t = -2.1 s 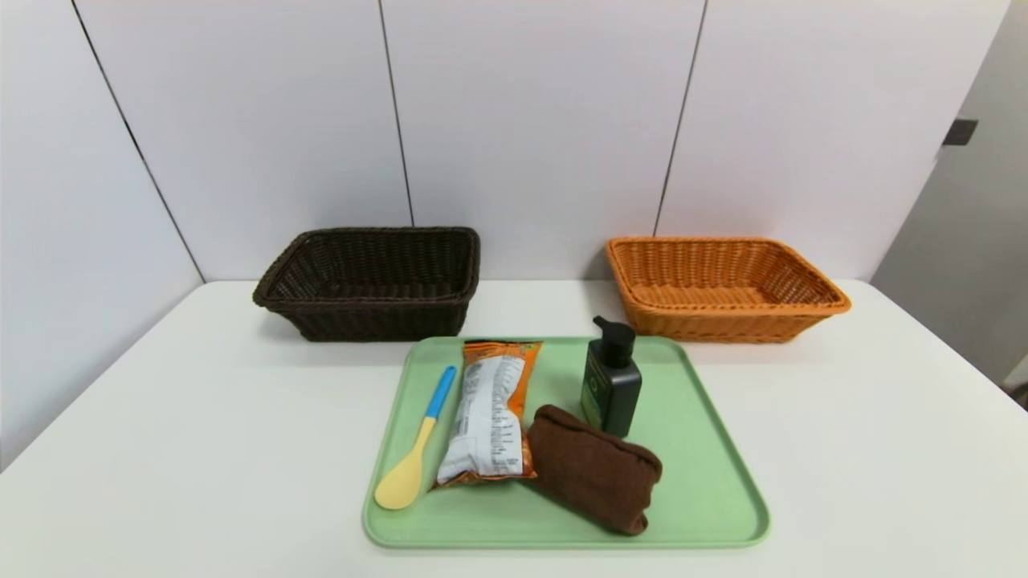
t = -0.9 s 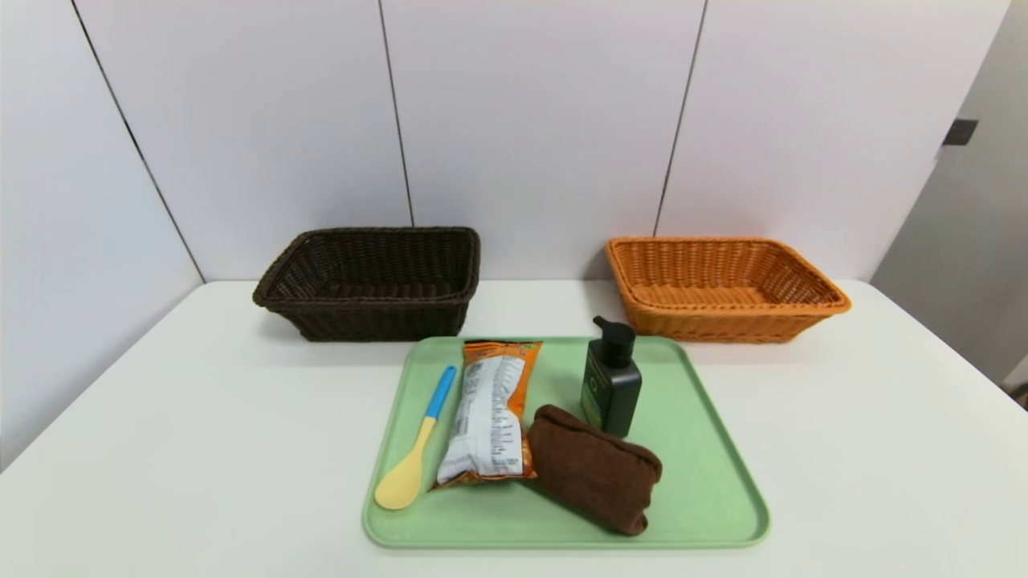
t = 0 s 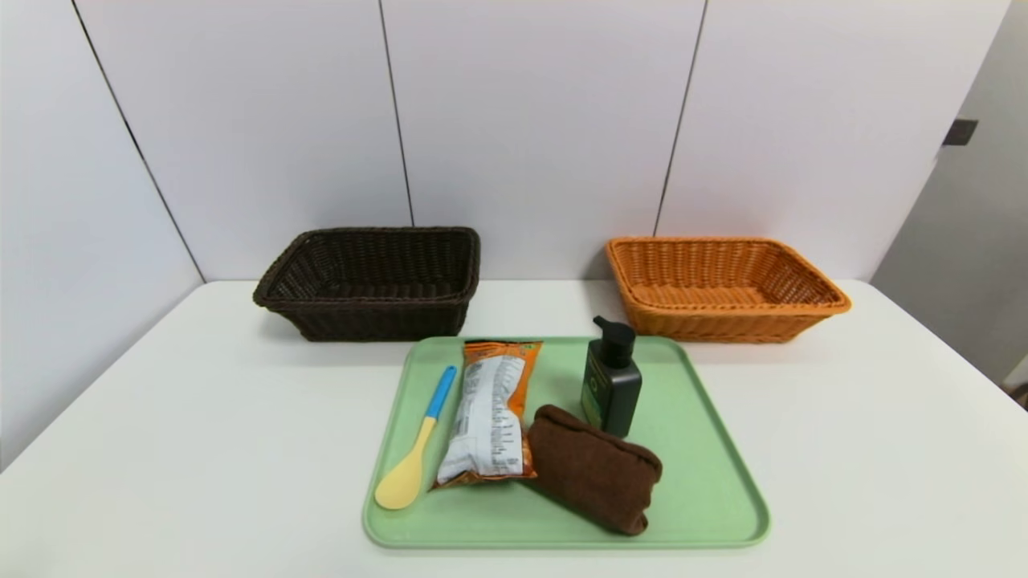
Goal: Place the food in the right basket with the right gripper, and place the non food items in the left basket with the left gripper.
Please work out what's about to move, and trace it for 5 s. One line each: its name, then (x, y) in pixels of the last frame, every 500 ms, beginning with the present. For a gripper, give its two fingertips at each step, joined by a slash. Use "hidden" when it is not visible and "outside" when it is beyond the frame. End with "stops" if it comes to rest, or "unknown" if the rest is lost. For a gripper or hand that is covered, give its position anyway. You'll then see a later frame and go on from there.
robot's left gripper: outside (55, 424)/(147, 456) (258, 340)/(314, 394) (431, 320)/(478, 379) (519, 331)/(562, 399) (545, 341)/(589, 407) (568, 340)/(614, 403) (591, 347)/(638, 413) (615, 346)/(664, 413) (625, 353)/(668, 412) (631, 354)/(663, 397)
robot's right gripper: outside outside outside (965, 408)/outside (948, 403)/(1023, 366) (958, 402)/outside (967, 405)/outside (970, 409)/outside stops

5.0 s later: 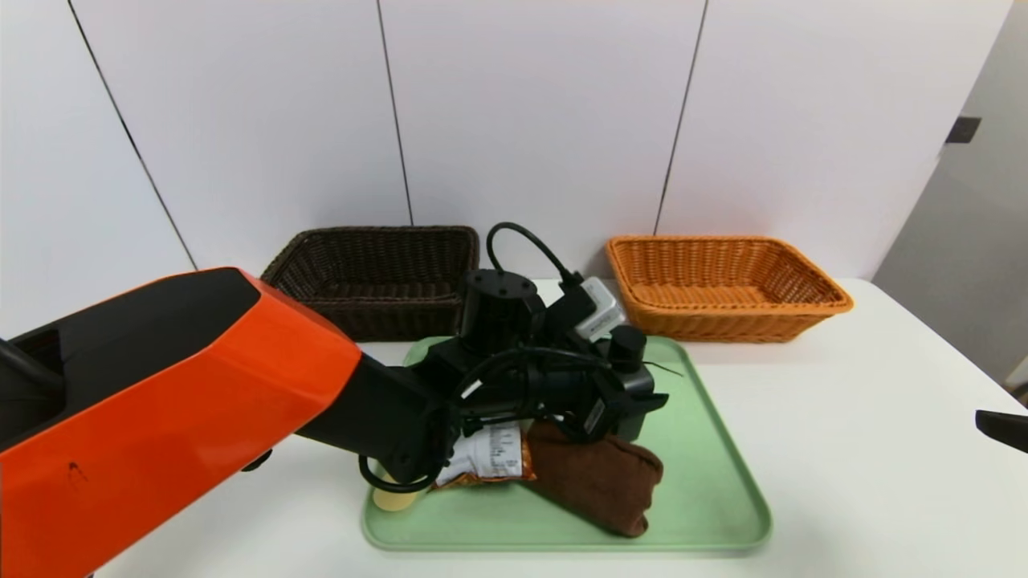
black pump bottle: (622, 385) (531, 311) (440, 236) (365, 183) (352, 212) (339, 240) (340, 253) (340, 266) stops
robot's left gripper: (631, 354)/(663, 397) (616, 274)/(655, 308) (491, 169)/(527, 187) (346, 160)/(380, 171) (323, 191)/(356, 201) (339, 220)/(369, 229) (344, 238)/(378, 248) (326, 214)/(370, 228) (270, 154)/(327, 170) (256, 186)/(317, 201) (297, 280)/(362, 305)

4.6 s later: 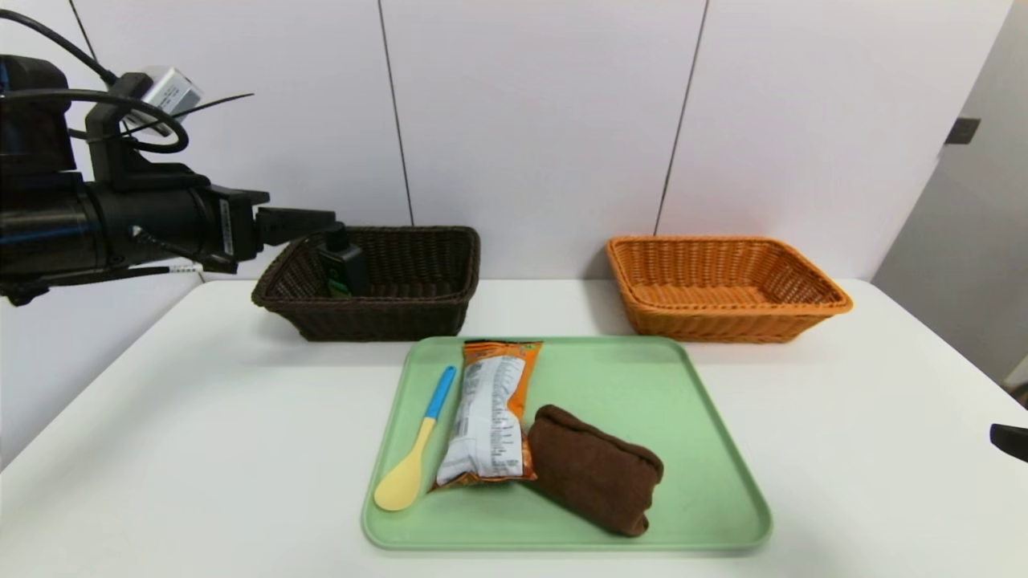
folded brown towel: (593, 469) (593, 469) (593, 469) (593, 469) (593, 469) (593, 469) (593, 469) (593, 469) (592, 445) (578, 341) (513, 238)
robot's left gripper: (266, 203)/(327, 217) (303, 291)/(370, 318) (345, 328)/(414, 378) (473, 306)/(540, 371) (550, 360)/(598, 449) (590, 396)/(623, 490) (596, 422)/(621, 513) (593, 443)/(612, 520) (599, 455)/(605, 480) (617, 344)/(628, 364) (506, 211)/(520, 223)
robot's right gripper: (987, 429)/outside (986, 429)/outside (980, 437)/outside (977, 440)/outside (976, 445)/outside (973, 451)/outside (970, 456)/outside (974, 457)/outside (981, 456)/outside stops

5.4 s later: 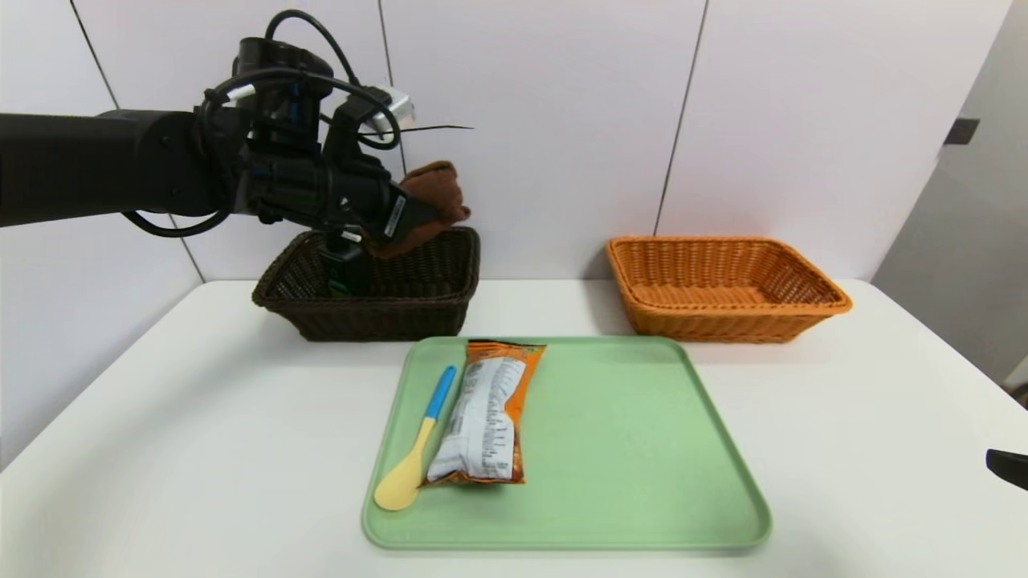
folded brown towel: (416, 210) (413, 245) (419, 260) (423, 265) stops
robot's left gripper: (421, 204)/(435, 213) (417, 239)/(429, 246) (419, 253)/(435, 262) (407, 233)/(443, 251) (374, 190)/(422, 209) (325, 225)/(386, 250) (254, 351)/(315, 408) (159, 357)/(225, 428) (58, 315)/(118, 391) (47, 308)/(105, 386) (55, 325)/(113, 406)
robot's right gripper: (984, 454)/outside (988, 456)/outside (990, 460)/outside (991, 461)/outside (1003, 455)/outside (967, 396)/(1021, 358) (830, 360)/(882, 328) (680, 345)/(737, 311) (574, 332)/(653, 308) (493, 376)/(585, 357) (451, 403)/(541, 393)

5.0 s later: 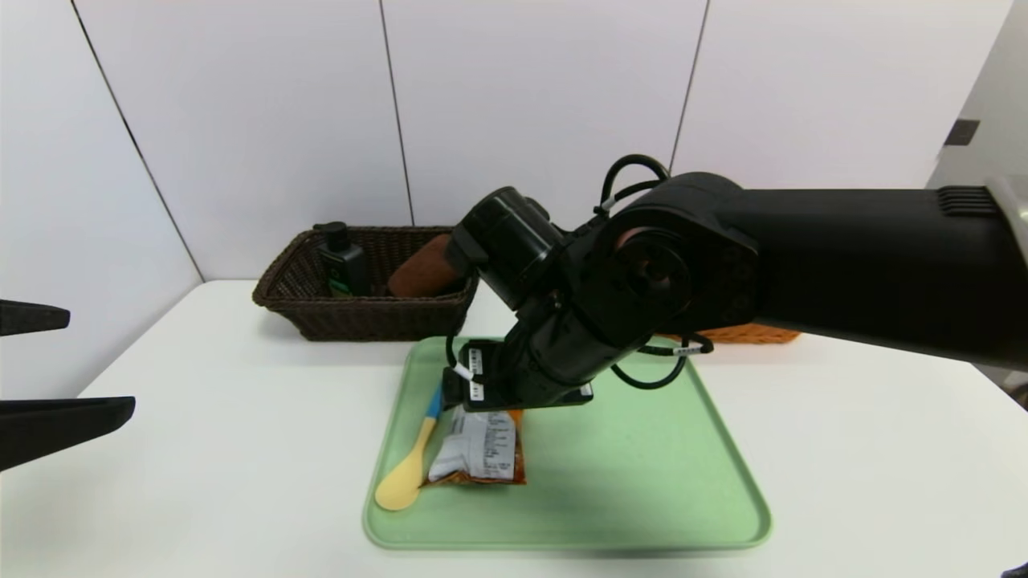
orange and white snack bag: (485, 414) (485, 414) (485, 414) (488, 414) (494, 414) (501, 413) (509, 403) (522, 378) (535, 353) (612, 268) (726, 221)
robot's left gripper: (55, 325)/(113, 406) (61, 348)/(118, 433) (64, 353)/(121, 440) (66, 351)/(123, 436) (68, 352)/(127, 437) (75, 350)/(134, 433) (85, 343)/(146, 422) (91, 336)/(153, 413) (87, 331)/(148, 409) (86, 316)/(142, 395) (81, 311)/(135, 390)
robot's right gripper: (451, 403)/(541, 393) (464, 389)/(548, 378) (455, 385)/(536, 375) (463, 395)/(543, 384) (469, 401)/(546, 390) (470, 406)/(545, 396) (492, 403)/(524, 398) (503, 386)/(523, 383) (525, 337)/(546, 336) (586, 252)/(610, 252) (694, 205)/(716, 194)

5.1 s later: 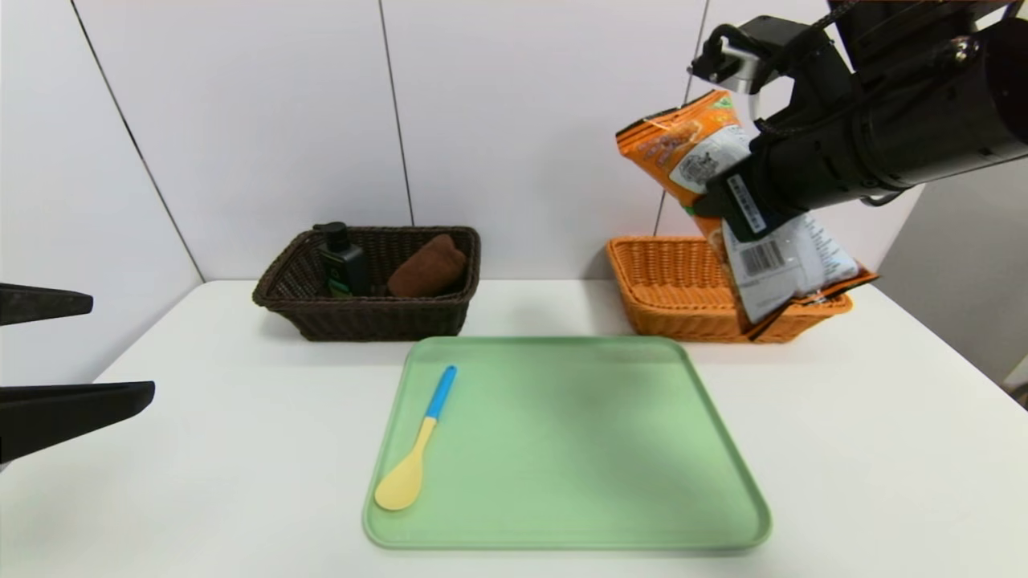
orange and white snack bag: (742, 215) (822, 186) (801, 195) (755, 215) (725, 235) (709, 253) (692, 271) stops
robot's left gripper: (79, 311)/(133, 391) (81, 314)/(131, 397) (82, 316)/(132, 398) (86, 322)/(138, 403) (92, 333)/(144, 414) (96, 329)/(150, 408) (96, 329)/(150, 408) (97, 315)/(151, 392) (136, 295)/(196, 360) (204, 297)/(270, 338) (289, 310)/(360, 334)
robot's right gripper: (708, 204)/(728, 191) (799, 199)/(806, 176) (788, 186)/(790, 165) (742, 220)/(742, 202) (719, 238)/(718, 222) (711, 243)/(711, 227) (711, 255)/(710, 214) (725, 234)/(732, 175) (766, 205)/(807, 135) (831, 220)/(920, 174) (844, 263)/(954, 244)

